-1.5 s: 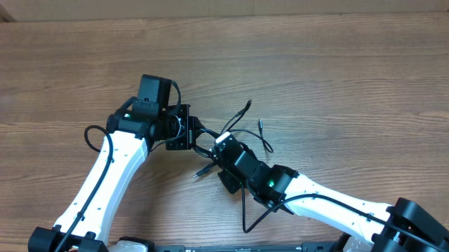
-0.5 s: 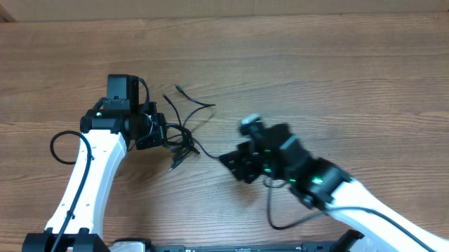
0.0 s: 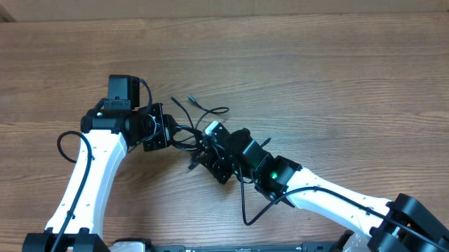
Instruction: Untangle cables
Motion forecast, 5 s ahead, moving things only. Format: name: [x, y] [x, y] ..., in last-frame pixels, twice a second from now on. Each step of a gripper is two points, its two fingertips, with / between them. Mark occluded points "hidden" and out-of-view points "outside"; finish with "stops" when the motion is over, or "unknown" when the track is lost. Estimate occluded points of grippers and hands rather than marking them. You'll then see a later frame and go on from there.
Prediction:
black cable with silver USB plug: [194, 132] [197, 132] [200, 132] [203, 132] [201, 129] [199, 126] [197, 124] [195, 123] [196, 121] [197, 118] [203, 126]
long black cable: [195, 140] [198, 138] [202, 135] [205, 133] [204, 132] [203, 130] [204, 133] [205, 134] [204, 131] [202, 127] [206, 135]
thin black cable: [196, 130] [202, 132] [208, 133] [213, 134] [213, 136] [212, 137] [210, 135] [207, 132] [204, 127] [202, 121] [205, 128]
robot's left gripper: [179, 129]/[179, 129] [188, 129]/[188, 129] [190, 115]/[190, 115] [173, 110]/[173, 110] [155, 107]/[155, 107] [179, 110]/[179, 109] [175, 100]/[174, 100] [168, 95]/[168, 95] [185, 62]/[185, 62] [210, 90]/[210, 90] [203, 130]/[203, 130]
robot's right gripper: [199, 157]/[207, 148] [202, 152]/[208, 145] [209, 163]/[209, 163] [256, 147]/[256, 147] [263, 128]/[283, 128] [203, 151]/[219, 136] [243, 157]/[243, 157] [259, 177]/[289, 159] [248, 149]/[278, 144] [273, 137]/[299, 137] [246, 151]/[261, 124]

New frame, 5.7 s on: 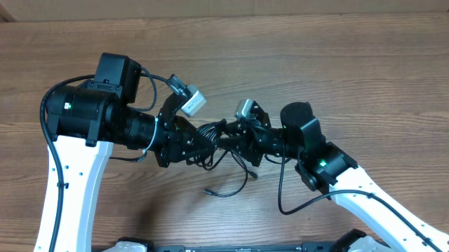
black cable with silver USB plug: [213, 143] [221, 142] [228, 142] [236, 140] [246, 136] [251, 134] [248, 134] [245, 131] [231, 112] [221, 93] [210, 91]
long black cable: [219, 154] [226, 155] [233, 157] [242, 157] [258, 149] [270, 144] [274, 143] [270, 142] [255, 140] [245, 139] [244, 140]
thin black cable: [219, 146] [225, 147] [232, 148] [237, 147] [239, 137] [240, 136] [240, 141] [237, 137] [224, 122] [214, 127] [213, 130]
robot's left gripper: [213, 147]/[214, 147] [189, 107]/[214, 122] [189, 110]/[217, 123] [206, 108]/[232, 125] [195, 103]/[225, 113] [180, 97]/[213, 96] [200, 113]/[215, 114] [206, 136]/[206, 136] [200, 86]/[200, 86] [216, 70]/[216, 70] [202, 69]/[202, 69]
robot's right gripper: [219, 138]/[223, 129] [235, 141]/[235, 141] [235, 150]/[235, 150] [246, 141]/[246, 141] [280, 107]/[281, 107] [249, 124]/[275, 118] [308, 144]/[345, 134] [308, 153]/[344, 149] [291, 143]/[317, 148] [218, 131]/[242, 130] [222, 108]/[249, 85]

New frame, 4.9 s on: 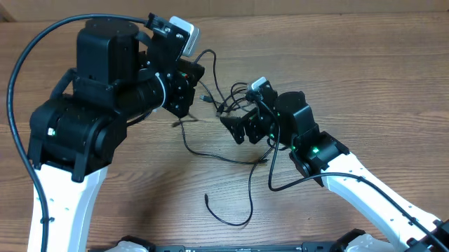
black cable with silver USB plug: [210, 91] [210, 92] [211, 85] [211, 77] [217, 68] [245, 55] [272, 43] [356, 79] [441, 115] [438, 132] [436, 130]
robot's left gripper: [202, 70]/[202, 70] [203, 68]/[203, 68] [194, 49]/[194, 49] [199, 30]/[199, 30] [213, 39]/[213, 39] [178, 49]/[221, 64] [182, 88]/[220, 95] [184, 114]/[220, 118] stops
robot's right gripper: [223, 115]/[250, 94] [211, 110]/[230, 84] [216, 122]/[231, 92] [207, 114]/[231, 87] [211, 91]/[234, 75] [236, 98]/[236, 98] [289, 60]/[289, 60] [340, 80]/[340, 80] outside outside outside

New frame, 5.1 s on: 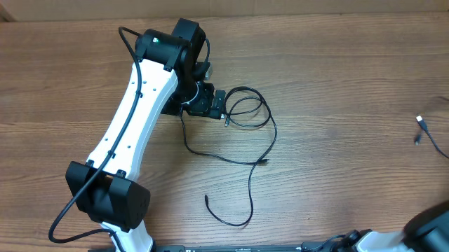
long black cable: [247, 141] [247, 141] [247, 141] [247, 141] [252, 136] [279, 109] [321, 62] [357, 67] [374, 70] [378, 72] [382, 75]
robot's right gripper: outside [389, 85]/[412, 113] [280, 108]/[310, 118] [255, 123]/[286, 130] [258, 124]/[280, 124] [274, 109]/[274, 109] [331, 24]/[331, 24] outside outside [363, 54]/[394, 61] [387, 31]/[421, 48]

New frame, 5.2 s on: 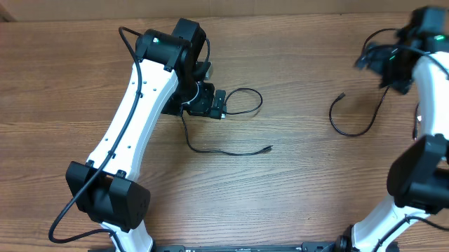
long black cable: [383, 76] [383, 76] [384, 60] [381, 37] [372, 38] stops
thin black cable: [223, 126] [223, 126] [223, 126] [223, 126] [223, 126] [223, 126] [223, 126] [252, 124] [308, 109] [327, 95] [328, 104]
robot's right gripper: [354, 66]/[383, 82] [320, 109]/[337, 115] [332, 87]/[332, 87] outside/[414, 4] [335, 38]/[364, 50] [260, 91]/[288, 98] [238, 107]/[256, 113] [265, 111]/[265, 111] [382, 79]/[382, 79] [425, 19]/[425, 19] [422, 91]/[422, 91]

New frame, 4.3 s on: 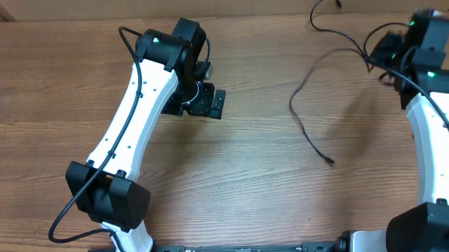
thin black cable: [327, 91] [328, 100] [328, 109] [335, 105] [335, 105] [344, 105] [356, 106] [367, 106] stops
robot's right gripper: [392, 39]/[392, 39] [445, 65]/[445, 65] [372, 91]/[381, 102] [332, 86]/[358, 108] [294, 113]/[319, 117] [306, 114]/[306, 114] [320, 89]/[345, 91] [346, 5]/[390, 18] outside/[448, 4] [397, 67]/[445, 76] outside

